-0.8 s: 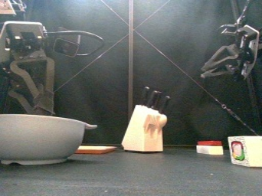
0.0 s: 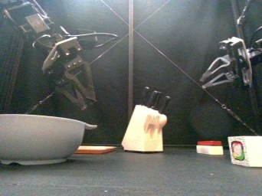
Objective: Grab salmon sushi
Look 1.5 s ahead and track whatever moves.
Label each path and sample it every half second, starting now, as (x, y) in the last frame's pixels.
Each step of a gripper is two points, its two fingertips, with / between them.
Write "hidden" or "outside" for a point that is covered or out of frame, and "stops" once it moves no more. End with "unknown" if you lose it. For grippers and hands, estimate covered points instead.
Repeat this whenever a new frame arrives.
left gripper: (95, 102)/(83, 109) (80, 108)/(69, 111) (72, 106)/(62, 109) (68, 109)/(58, 112)
right gripper: (201, 81)/(203, 87) (205, 95)/(211, 101) (206, 110)/(219, 117) (204, 134)/(221, 139)

